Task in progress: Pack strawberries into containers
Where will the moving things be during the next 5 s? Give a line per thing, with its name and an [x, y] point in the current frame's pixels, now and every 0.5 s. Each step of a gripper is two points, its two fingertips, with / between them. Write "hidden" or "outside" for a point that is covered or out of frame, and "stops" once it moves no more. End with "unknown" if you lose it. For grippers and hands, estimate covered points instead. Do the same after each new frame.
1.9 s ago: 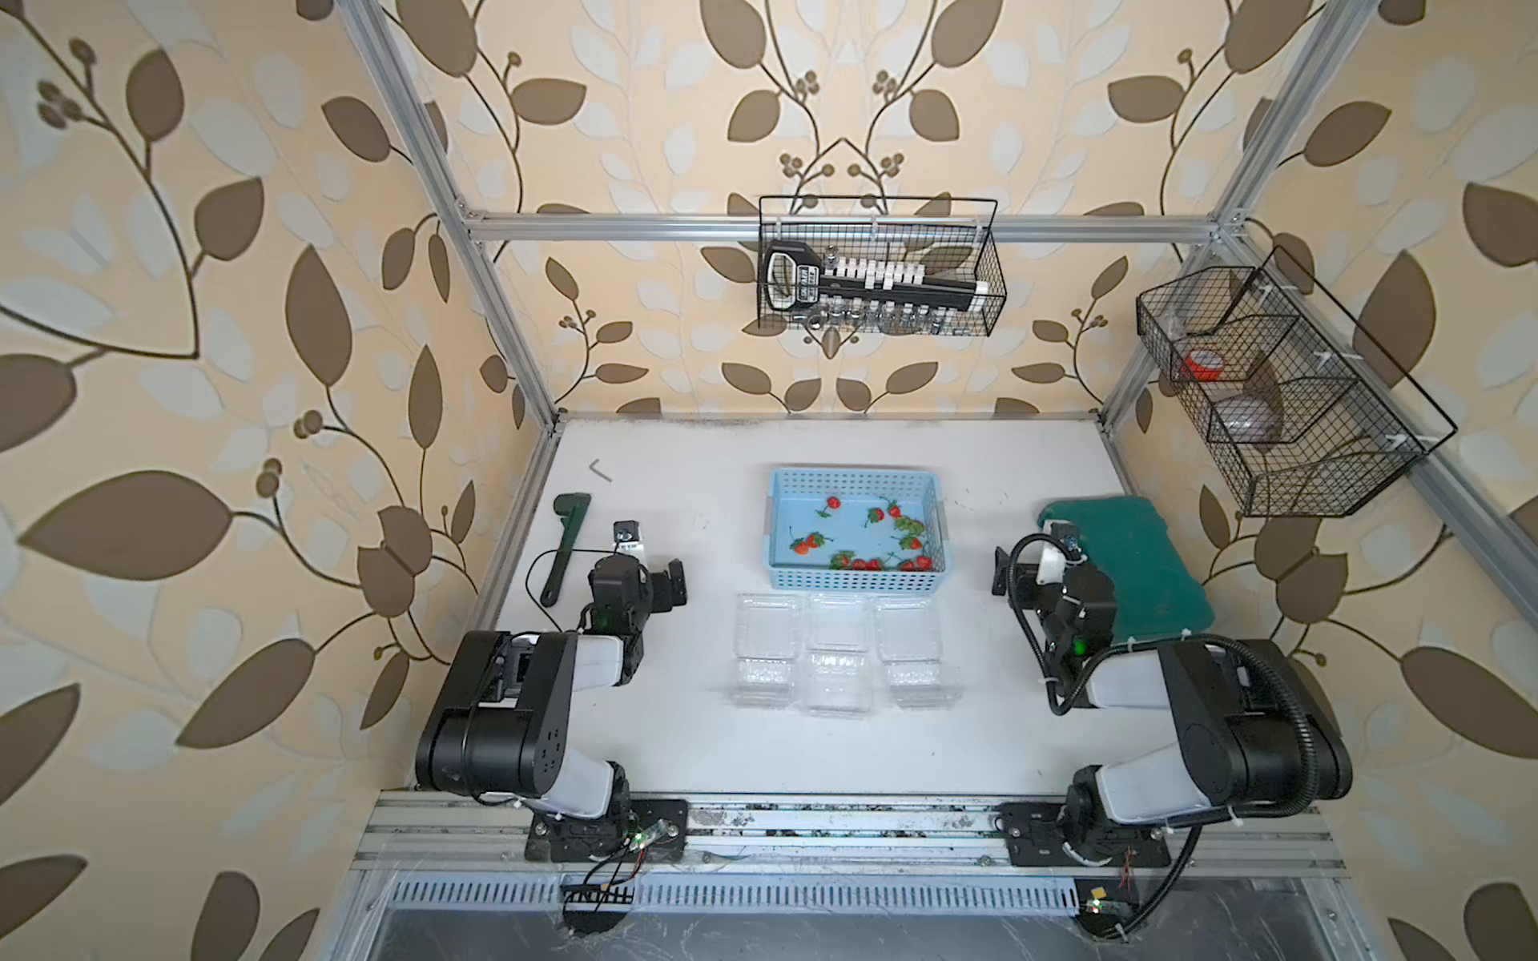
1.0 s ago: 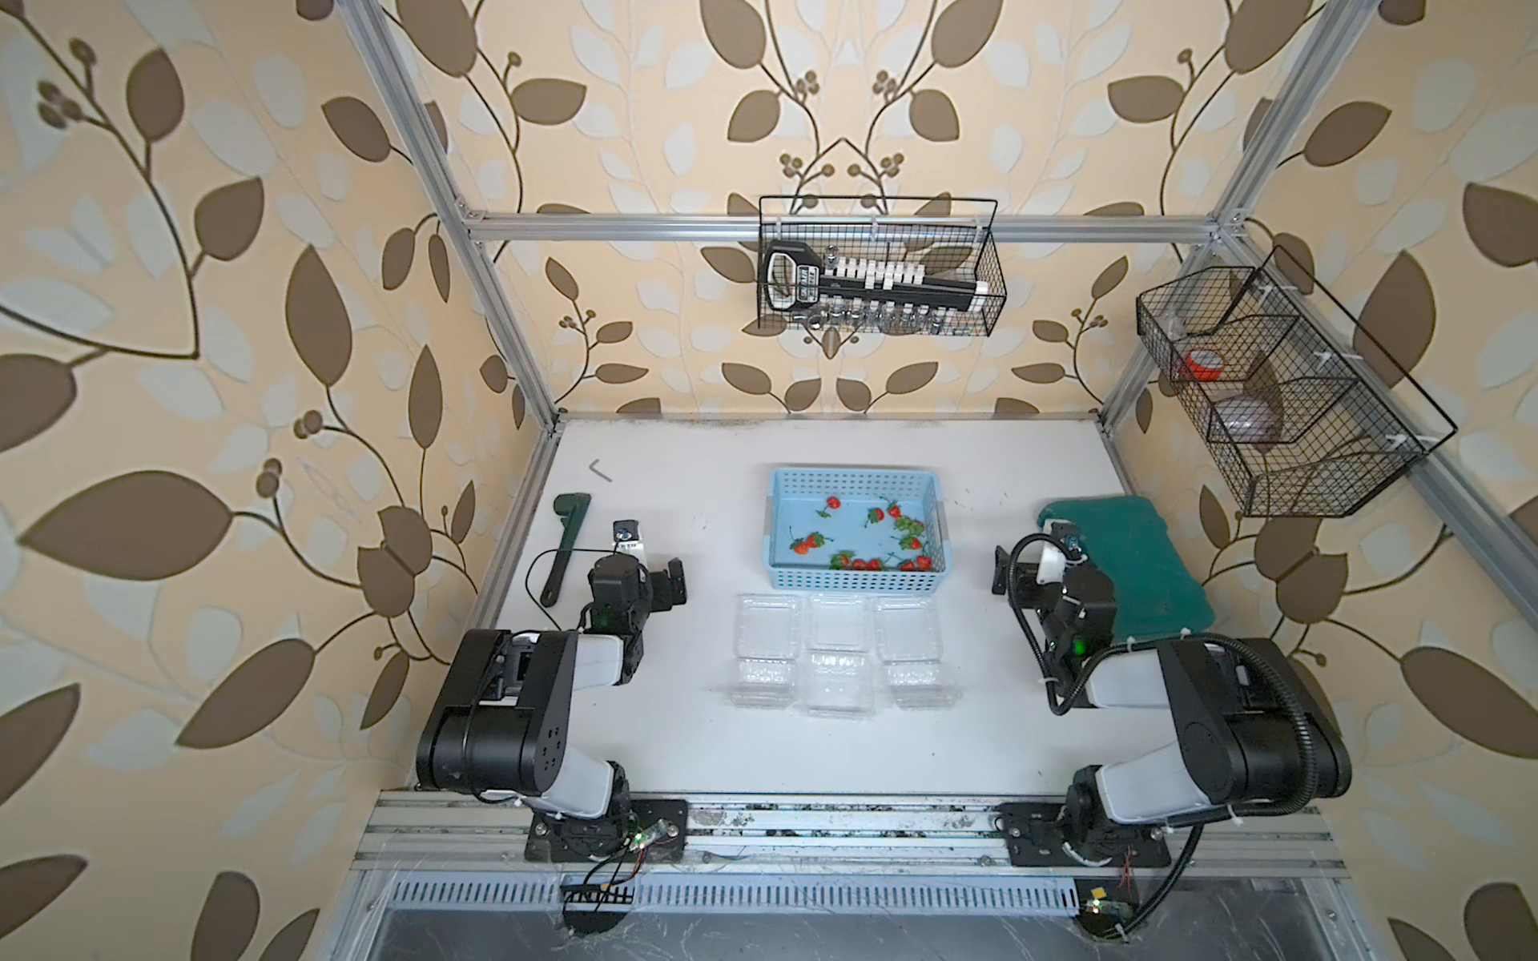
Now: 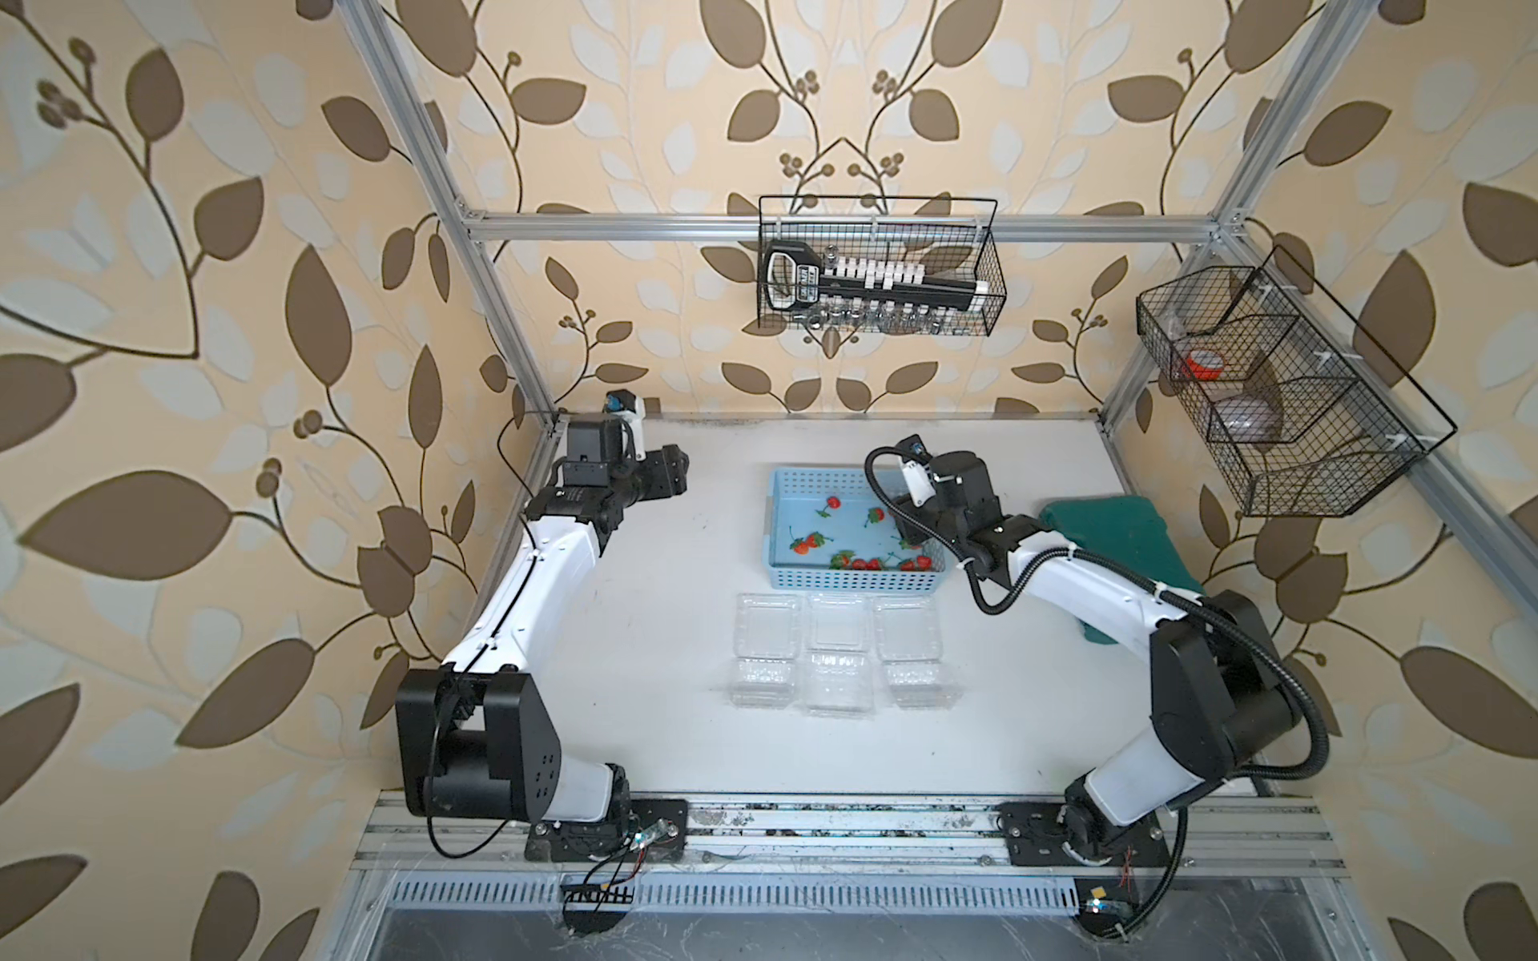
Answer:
red strawberry: [894, 509] hidden hidden hidden hidden hidden hidden hidden hidden [894, 678] [894, 678]
robot's left gripper: [643, 467]/[685, 462] [664, 507]/[704, 505] stops
robot's right gripper: [889, 504]/[918, 489] [875, 502]/[894, 491] [872, 497]/[889, 488] [879, 496]/[897, 489] [882, 499]/[899, 493] [884, 497]/[887, 496] [888, 486]/[888, 486] [902, 552]/[902, 552] [901, 655]/[901, 655] [896, 654]/[913, 648] [869, 537]/[888, 533]

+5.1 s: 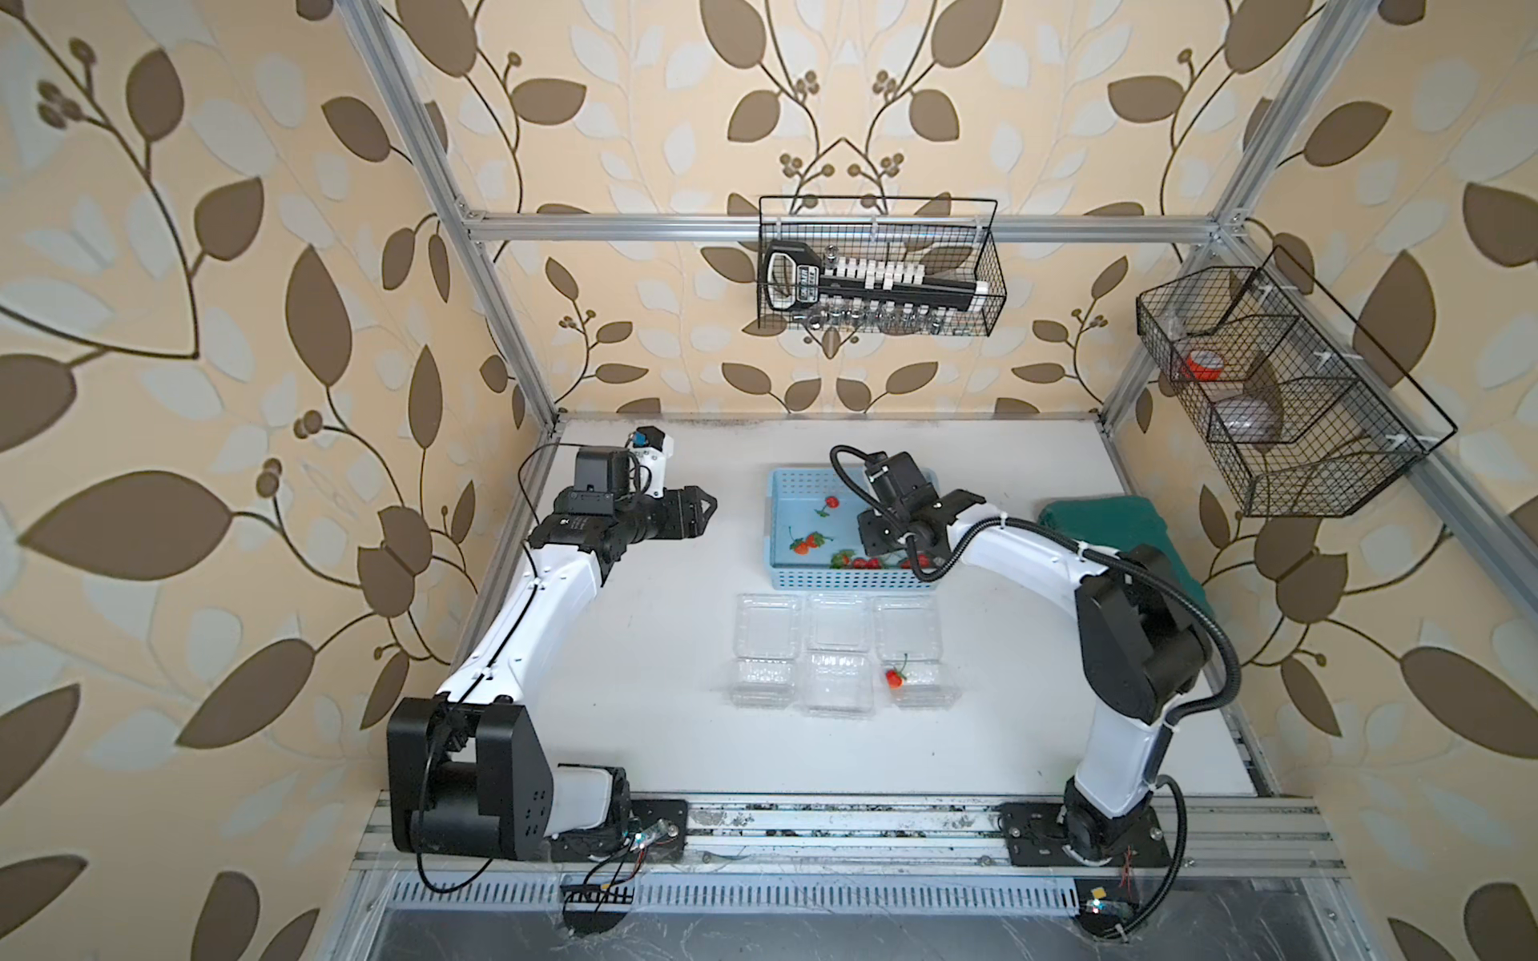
robot's right gripper: [865, 532]/[883, 527] [871, 507]/[889, 504] [866, 509]/[883, 508] [871, 499]/[892, 495] [869, 518]/[888, 511] [872, 526]/[888, 520] [879, 520]/[887, 517] [880, 492]/[884, 491] [871, 533]/[889, 525] [867, 551]/[885, 541] [872, 549]/[882, 544]

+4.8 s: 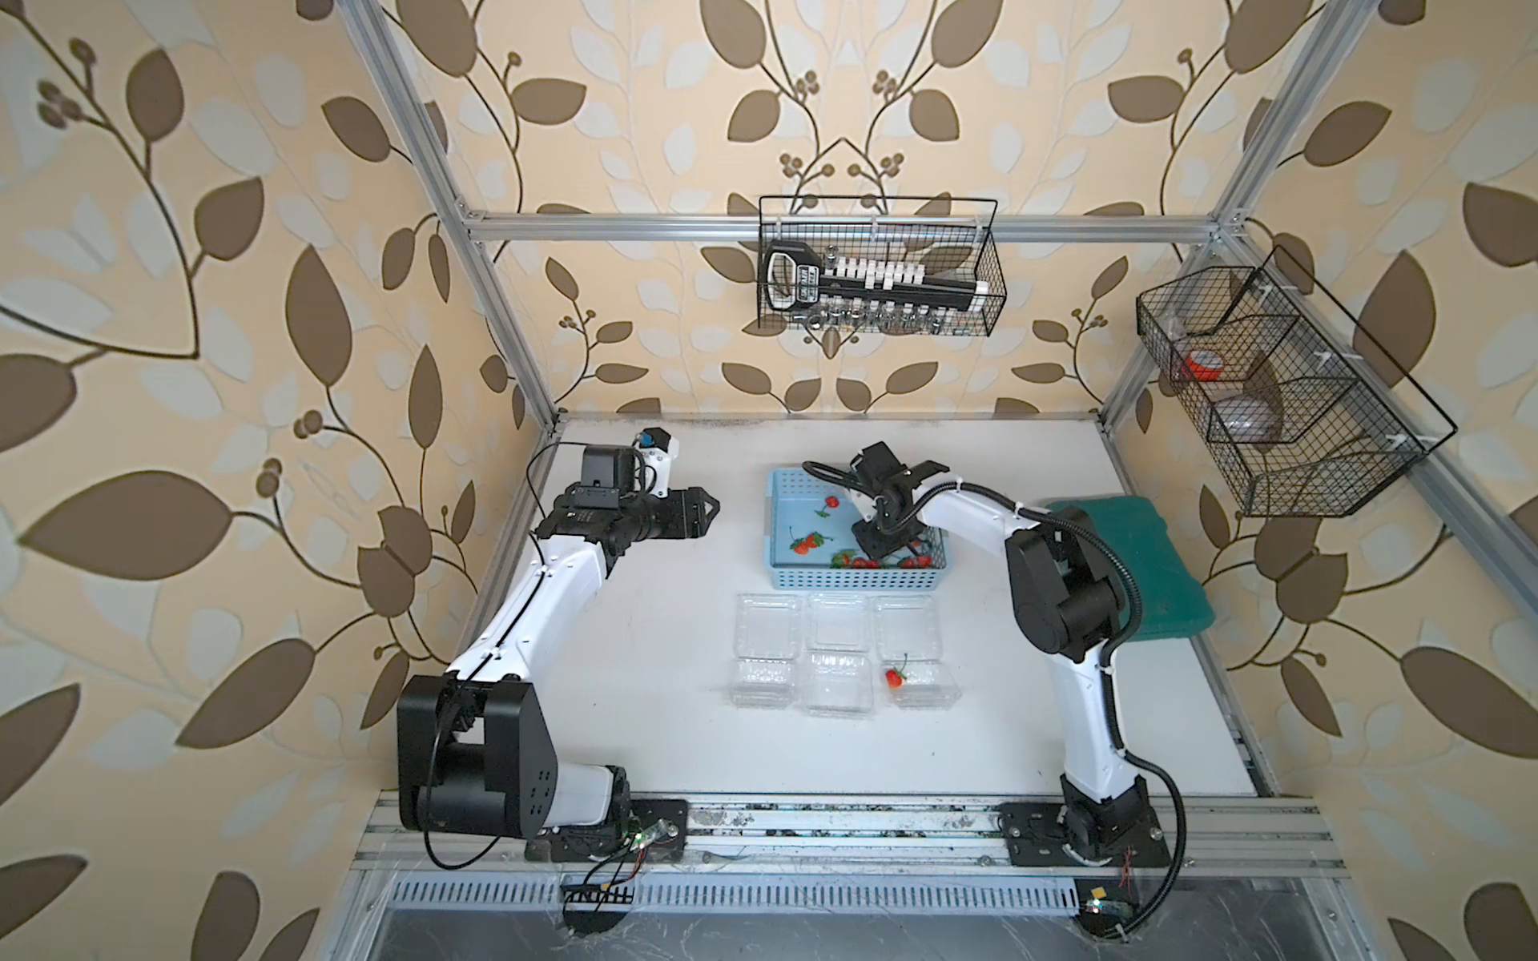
robot's right gripper: [869, 551]/[884, 543] [876, 541]/[885, 536] [882, 528]/[892, 523] [908, 644]/[920, 638] [906, 684]/[929, 673] [868, 550]/[893, 542] [833, 503]/[856, 504] [825, 488]/[846, 494] [822, 494]/[843, 501] [828, 498]/[841, 501] [839, 506]/[848, 508]

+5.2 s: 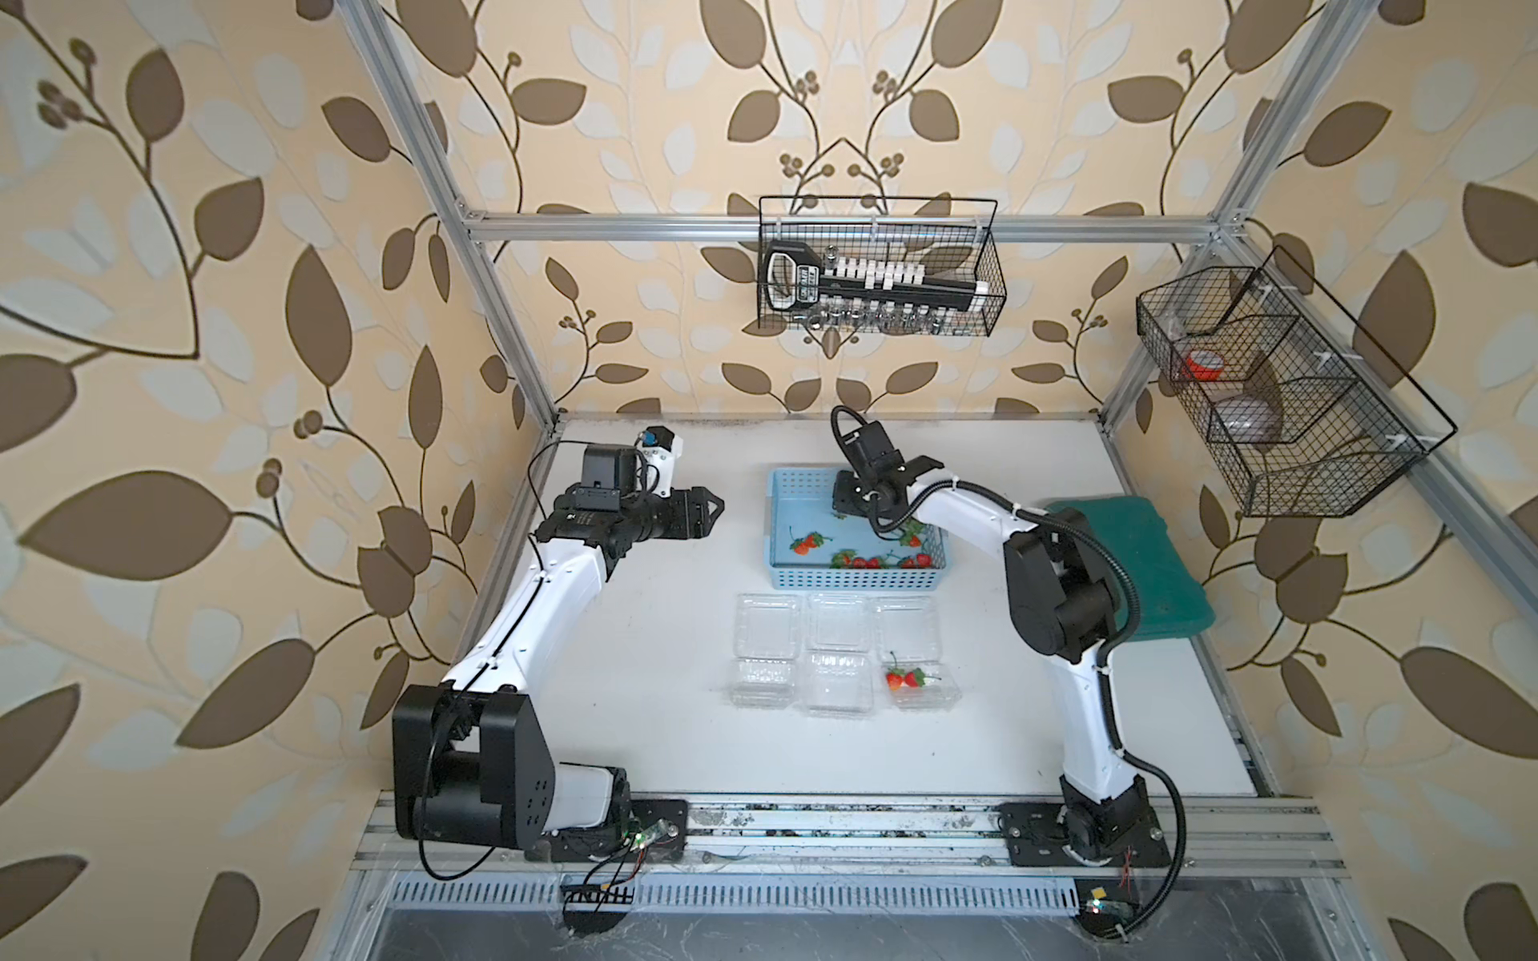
red strawberry: [843, 509] hidden hidden hidden [932, 682] [932, 682] [932, 682] [932, 682] [932, 682] [932, 682] hidden
leafy strawberry: [815, 541] [815, 541] [815, 541] [815, 541] [815, 541] [815, 541] [815, 541] [820, 535] [833, 522] [877, 581] [908, 673]
robot's right gripper: [843, 498]/[852, 500] [876, 556]/[886, 556] [934, 657]/[944, 656] [924, 682]/[945, 679] [913, 604]/[937, 602] [845, 527]/[865, 525] [818, 535]/[835, 535] [820, 531]/[820, 531] [822, 510]/[822, 510] [878, 574]/[878, 574] [919, 677]/[919, 677]

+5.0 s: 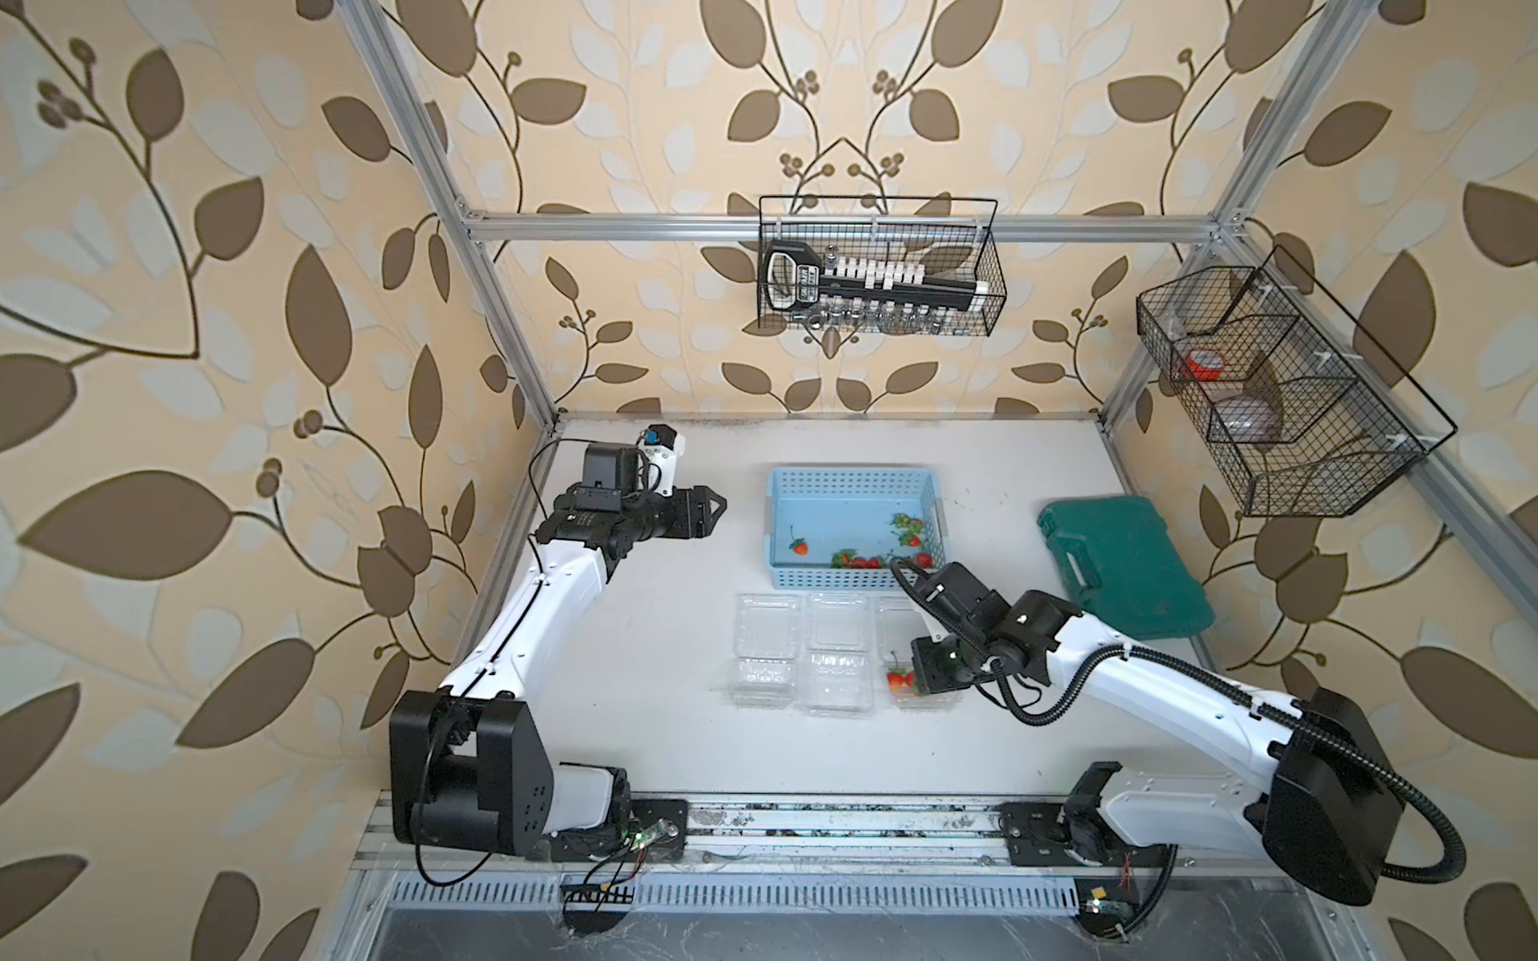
red strawberry: [798, 545] [798, 545] [798, 545] [798, 545] [800, 545] [817, 537] hidden hidden [928, 682] stops
robot's right gripper: [919, 677]/[919, 677] [899, 644]/[919, 641] [842, 545]/[861, 540] [788, 528]/[805, 523] [788, 534]/[794, 532] [803, 523]/[803, 523] [871, 579]/[871, 579] [916, 666]/[916, 666] [919, 672]/[938, 668] [911, 551]/[931, 550] [867, 534]/[886, 529]

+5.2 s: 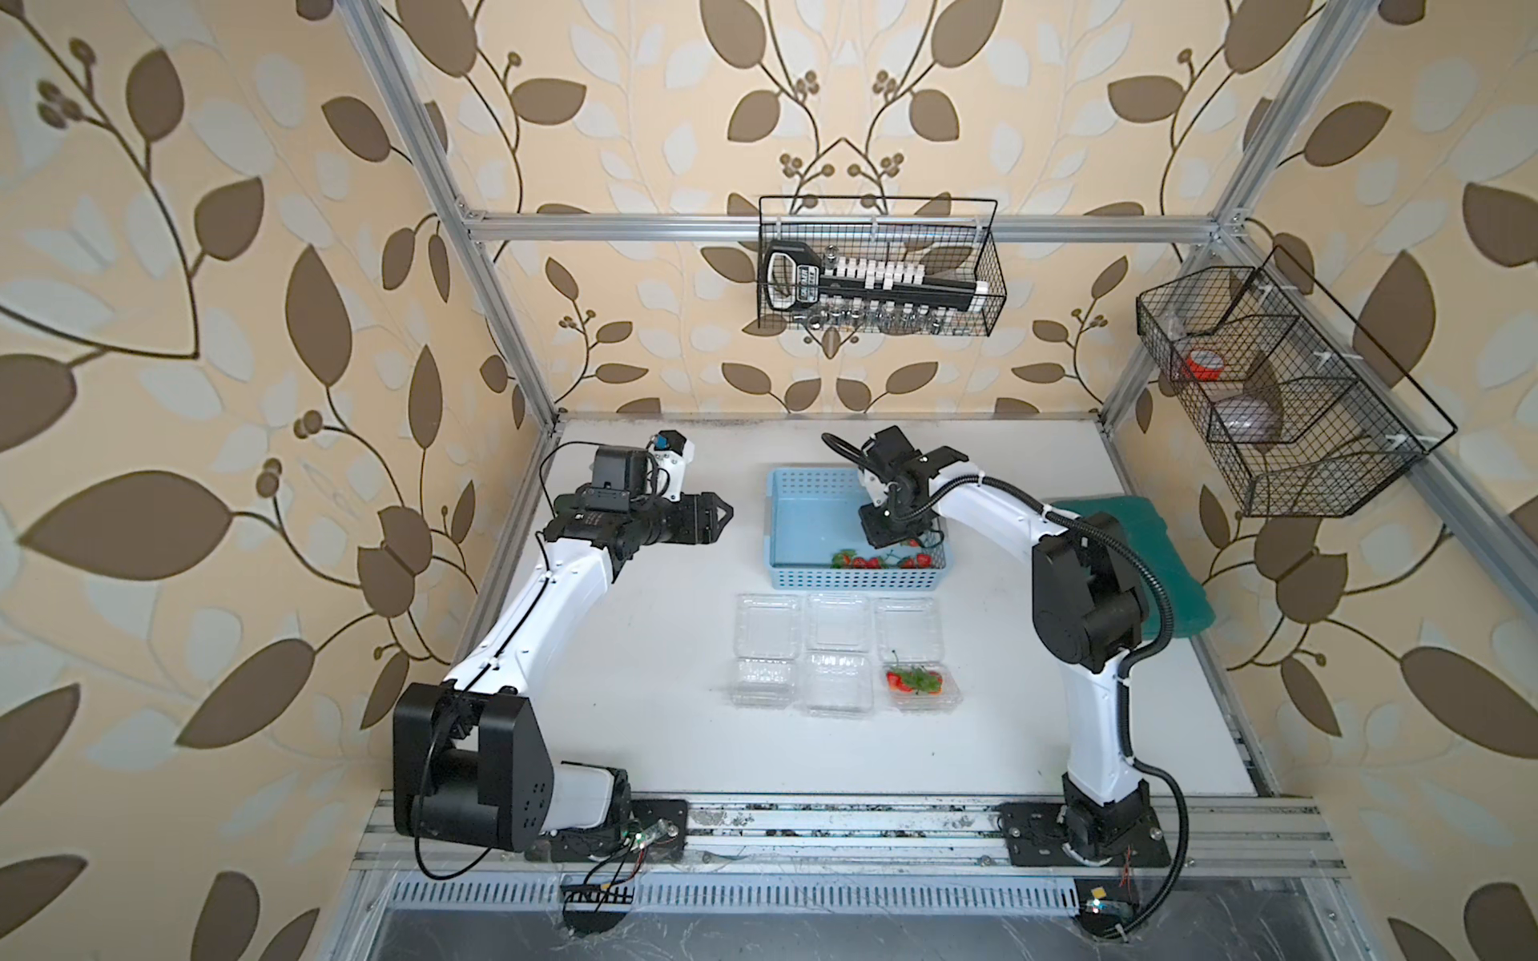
red strawberry: [906, 565] [905, 564] [904, 563] [904, 562] hidden hidden hidden hidden [923, 697] stops
robot's left gripper: [692, 511]/[731, 512] [692, 511]/[731, 512] [692, 511]/[731, 513] [692, 511]/[731, 513] [692, 511]/[731, 513] [692, 510]/[731, 511] [708, 509]/[747, 513] [750, 521]/[789, 534] [762, 540]/[802, 555] stops
robot's right gripper: [870, 540]/[889, 535] [882, 546]/[900, 539] [890, 557]/[896, 554] [891, 536]/[891, 536] [893, 522]/[893, 522] [921, 643]/[921, 643] [916, 669]/[916, 669] [914, 697]/[932, 693] [934, 681]/[956, 682] [948, 699]/[968, 710] [953, 716]/[963, 722]

